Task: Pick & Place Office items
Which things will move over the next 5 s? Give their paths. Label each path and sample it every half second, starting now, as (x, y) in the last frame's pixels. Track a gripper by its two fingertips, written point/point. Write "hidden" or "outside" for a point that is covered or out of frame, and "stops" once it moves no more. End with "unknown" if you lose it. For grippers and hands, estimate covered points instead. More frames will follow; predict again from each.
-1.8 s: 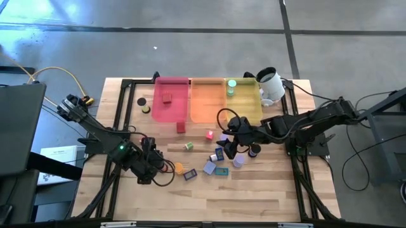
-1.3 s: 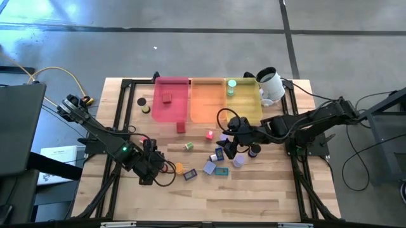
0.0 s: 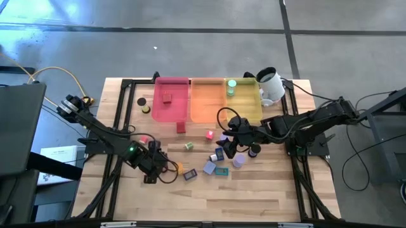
red sand timer with black caps: (164, 167) (164, 167) (166, 151) (184, 127) (194, 114) (199, 105) (204, 101) (206, 103) (209, 108) (211, 113) (213, 117)
robot's left gripper: (163, 158)/(162, 170) (164, 159)/(164, 168) (164, 144)/(164, 153) (184, 119)/(187, 130) (183, 102)/(186, 115) (193, 97)/(196, 109) (197, 93)/(200, 104) (201, 95)/(204, 106) (201, 96)/(205, 107) (200, 94)/(205, 111) (197, 100)/(201, 118)
robot's right gripper: (217, 142)/(223, 134) (217, 144)/(223, 136) (215, 150)/(218, 140) (217, 144)/(218, 135) (221, 122)/(215, 118) (220, 104)/(215, 102) (216, 103)/(211, 102) (216, 104)/(210, 103) (214, 106)/(210, 105) (213, 112)/(210, 110) (230, 110)/(232, 105)

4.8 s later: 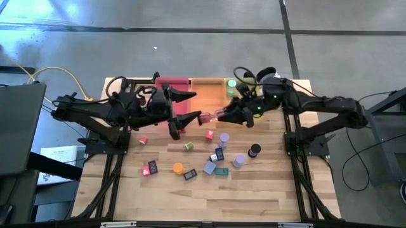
red sand timer with black caps: (213, 117) hidden hidden hidden hidden hidden (240, 89) stops
robot's left gripper: (197, 94)/(202, 112) (197, 102)/(201, 119) (196, 97)/(201, 115) (195, 104)/(199, 121) (195, 104)/(199, 122) (194, 102)/(199, 119) (195, 102)/(199, 118) (196, 101)/(199, 117) (198, 108)/(198, 124) (184, 127)/(183, 142) (164, 157)/(162, 172)
robot's right gripper: (218, 118)/(217, 114) (245, 99)/(251, 95) (243, 92)/(249, 89) (244, 91)/(250, 87) (243, 92)/(248, 88) (239, 92)/(245, 88) (236, 92)/(246, 85) (236, 85)/(247, 78) (238, 99)/(242, 89) (248, 125)/(247, 112) (243, 144)/(241, 128)

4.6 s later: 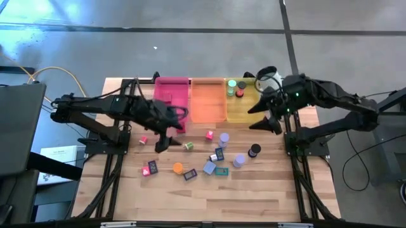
robot's left gripper: (183, 132)/(181, 146) (161, 160)/(161, 175) (163, 182)/(164, 197) (160, 180)/(162, 195) (146, 159)/(155, 170) (150, 149)/(163, 154) (146, 156)/(159, 158) (143, 160)/(157, 161) (145, 163)/(158, 164) (151, 165)/(164, 165) (152, 163)/(165, 164)
robot's right gripper: (248, 128)/(247, 114) (242, 146)/(241, 131) (240, 154)/(239, 139) (238, 148)/(238, 134) stops

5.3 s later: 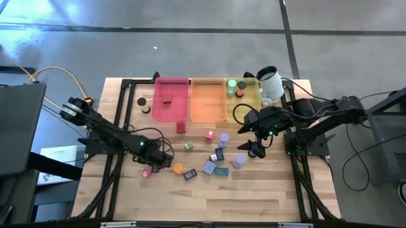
robot's left gripper: (152, 162)/(164, 165) (148, 163)/(161, 165) (150, 162)/(158, 164) (152, 161)/(157, 163) (158, 144)/(163, 146) (179, 111)/(182, 113) (199, 99)/(202, 103) (200, 104)/(203, 108) (202, 107)/(204, 111) (201, 110)/(203, 114) (200, 111)/(203, 116)

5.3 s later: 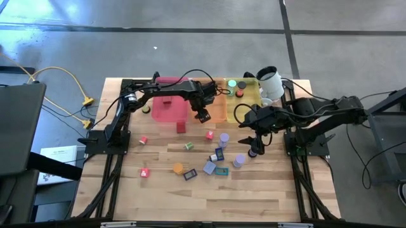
robot's left gripper: (200, 111)/(203, 116) (194, 109)/(197, 115) (189, 106)/(193, 112) (179, 118)/(183, 125) (172, 137)/(176, 145) (166, 154)/(168, 164) (160, 150)/(162, 159) (162, 143)/(162, 153) (162, 141)/(162, 151) (159, 139)/(159, 149) (159, 137)/(159, 147)
robot's right gripper: (238, 141)/(239, 128) (237, 142)/(238, 128) (235, 142)/(235, 128) (243, 146)/(245, 134) (249, 144)/(254, 133) (253, 149)/(260, 139) (255, 148)/(265, 141) (253, 145)/(264, 141) (251, 149)/(262, 144) (250, 152)/(260, 146) (252, 152)/(259, 148)

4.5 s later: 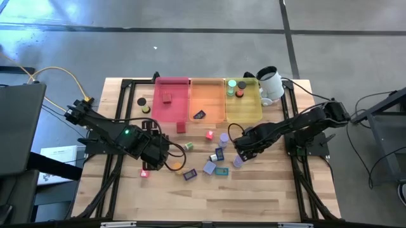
purple sand timer with black caps: (254, 151) (254, 151) (254, 151) hidden hidden (247, 96) (247, 98) (247, 101) stops
robot's right gripper: (250, 152)/(260, 146) (252, 152)/(259, 148) (254, 151)/(261, 147) (252, 131)/(260, 127) (253, 105)/(260, 102) (250, 97)/(257, 94) (246, 94)/(252, 90) (247, 101)/(253, 97) (246, 105)/(253, 100) (246, 104)/(254, 99) (246, 99)/(256, 94)

